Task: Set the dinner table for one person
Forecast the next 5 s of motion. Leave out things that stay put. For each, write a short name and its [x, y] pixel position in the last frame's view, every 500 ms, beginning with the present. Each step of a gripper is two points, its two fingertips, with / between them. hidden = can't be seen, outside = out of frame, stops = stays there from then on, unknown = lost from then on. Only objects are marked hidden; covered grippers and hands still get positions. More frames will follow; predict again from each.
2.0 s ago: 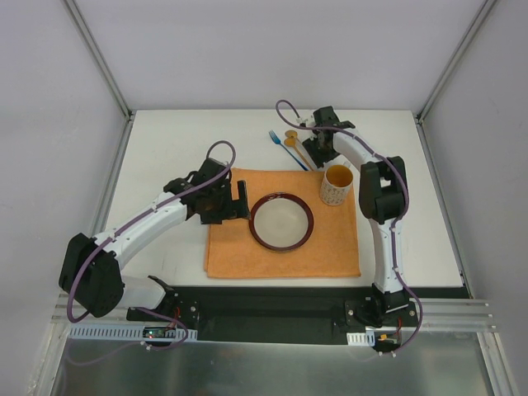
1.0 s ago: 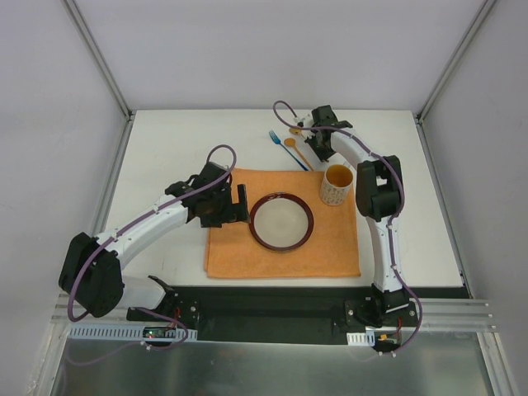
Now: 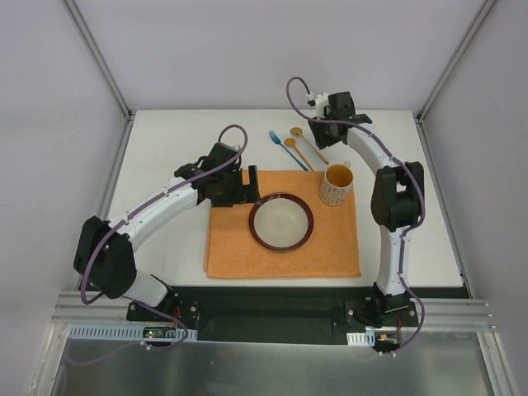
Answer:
robot's left gripper: [233, 204]/[260, 201] [234, 206]/[261, 203] [231, 214]/[258, 211] [230, 215]/[258, 212] [230, 215]/[258, 213] [230, 218]/[257, 215] [228, 223]/[255, 220] [234, 210]/[262, 207] [240, 208]/[267, 206] [240, 209]/[267, 208] [237, 215]/[264, 213]
robot's right gripper: [317, 144]/[327, 139] [307, 138]/[319, 132] [307, 141]/[320, 134] [308, 147]/[321, 140] [312, 150]/[324, 143] [316, 150]/[321, 147] [320, 149]/[324, 147] [312, 131]/[325, 127] [303, 136]/[310, 141] [319, 133]/[324, 138] [320, 138]/[326, 143]

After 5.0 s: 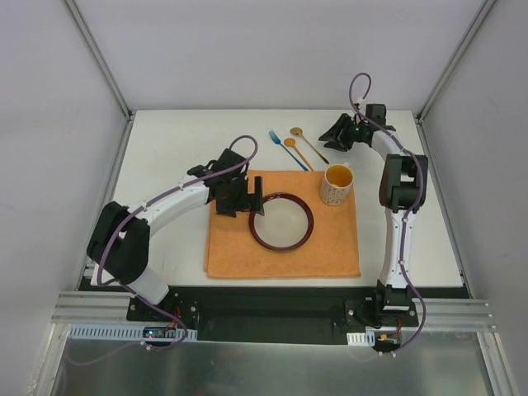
orange spoon: [299, 153] [299, 153] [299, 153] [299, 153] [299, 153] [299, 153] [299, 153] [299, 153] [300, 153] [308, 152] [317, 154]
blue fork: [288, 150] [288, 150] [288, 150] [288, 150] [288, 150] [288, 150] [288, 150] [288, 150] [285, 149] [269, 145] [269, 145]
robot's left gripper: [236, 215]/[263, 213] [234, 218]/[261, 215] [234, 218]/[261, 215] [234, 218]/[261, 215] [245, 199]/[272, 197] [245, 202]/[271, 200] [240, 211]/[267, 209] [235, 215]/[262, 213] [235, 216]/[262, 214] [230, 221]/[258, 218] [231, 220]/[258, 216]
robot's right gripper: [320, 139]/[325, 145] [314, 144]/[317, 151] [309, 146]/[312, 151] [308, 146]/[314, 153] [309, 149]/[320, 154] [299, 156]/[312, 159] [293, 158]/[311, 159] [293, 161]/[312, 160] [305, 162]/[312, 162] [311, 163]/[311, 163] [320, 166]/[320, 166]

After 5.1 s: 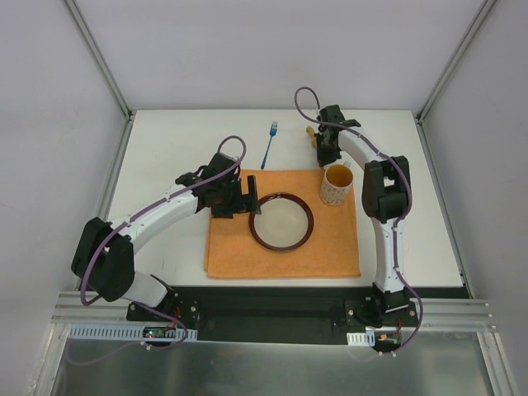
gold metal spoon: [317, 147] [328, 139] [337, 125] [341, 131] [344, 161] [341, 200] [333, 222] [328, 225] [325, 227] [331, 229] [334, 231]
orange spoon: [319, 154] [328, 156] stops
robot's left gripper: [233, 215]/[260, 211] [237, 205]/[264, 203] [239, 200]/[266, 199] [240, 197]/[267, 198] [244, 191]/[271, 191] [244, 192]/[270, 193] [242, 198]/[268, 198] [238, 199]/[265, 199] [230, 199]/[256, 198] stops
robot's right gripper: [323, 164]/[323, 164] [331, 153]/[331, 153] [339, 142]/[339, 142] [349, 133]/[349, 133] [347, 186]/[347, 186] [344, 225]/[344, 225] [340, 242]/[340, 242] [333, 242]/[333, 242] [331, 244]/[331, 244] [337, 245]/[337, 245] [334, 246]/[340, 246]

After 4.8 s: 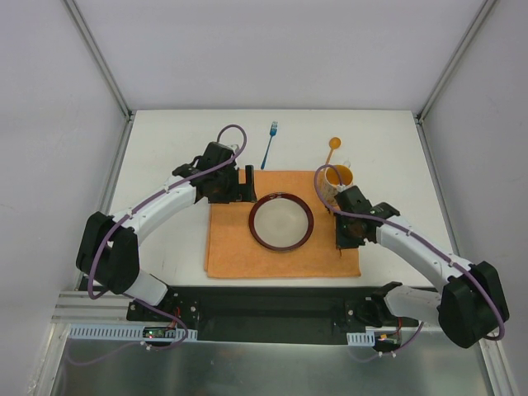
robot's left gripper: [229, 201]/[256, 199] [228, 200]/[254, 198] [227, 197]/[254, 196] [217, 199]/[244, 197] [210, 212]/[237, 209] [208, 217]/[235, 213] [206, 218]/[233, 213] [208, 220]/[235, 214] [215, 219]/[243, 215] stops
robot's right gripper: [338, 247]/[339, 247] [333, 244]/[339, 244] [336, 144]/[354, 146] [345, 157]/[367, 161] [333, 138]/[352, 142] [325, 148]/[341, 153] [332, 153]/[333, 153] [333, 151]/[342, 153] [329, 149]/[346, 151] [330, 161]/[345, 162] [336, 164]/[338, 164]

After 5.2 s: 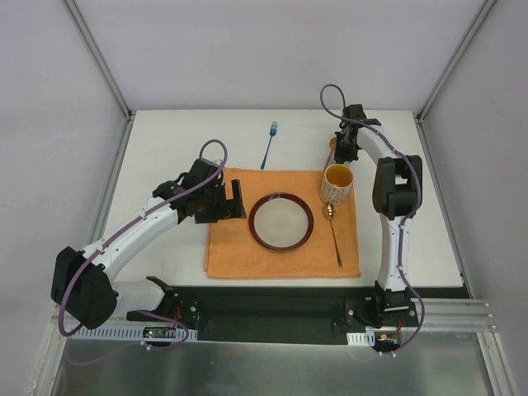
robot's left gripper: [217, 219]/[245, 215] [220, 214]/[248, 211] [222, 214]/[250, 212] [227, 212]/[255, 211] [232, 206]/[260, 205] [224, 215]/[252, 213] [224, 209]/[253, 208] [226, 212]/[254, 211] [227, 217]/[255, 215] stops
robot's right gripper: [338, 165]/[338, 165] [360, 141]/[360, 141] [327, 145]/[341, 151] [330, 137]/[342, 145] [328, 142]/[340, 149] [332, 150]/[332, 150] [336, 150]/[336, 150] [333, 145]/[342, 152] [320, 143]/[320, 143] [317, 150]/[317, 150] [326, 162]/[326, 162]

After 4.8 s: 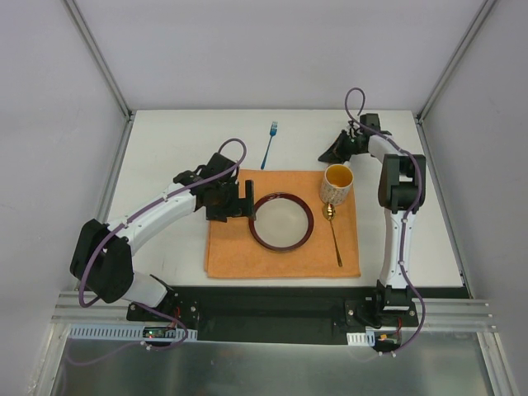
orange spoon: hidden [350, 155] [354, 156] [360, 157] [362, 158] [362, 158] [362, 158] [363, 158] [368, 158] [369, 157] [377, 155]
robot's left gripper: [227, 219]/[255, 217] [227, 219]/[255, 218] [227, 218]/[255, 218] [232, 205]/[260, 205] [235, 208]/[262, 208] [235, 210]/[262, 210] [228, 222]/[255, 220] [225, 225]/[252, 223] [224, 227]/[251, 225] [231, 213]/[258, 211] [236, 207]/[263, 205]
robot's right gripper: [320, 159]/[320, 159] [342, 164]/[342, 164] [365, 167]/[366, 168] [353, 146]/[360, 150] [365, 152]/[385, 156] [362, 168]/[382, 171] [360, 169]/[379, 171] [361, 168]/[373, 170] [369, 169]/[369, 169] [370, 165]/[370, 165] [381, 154]/[381, 154]

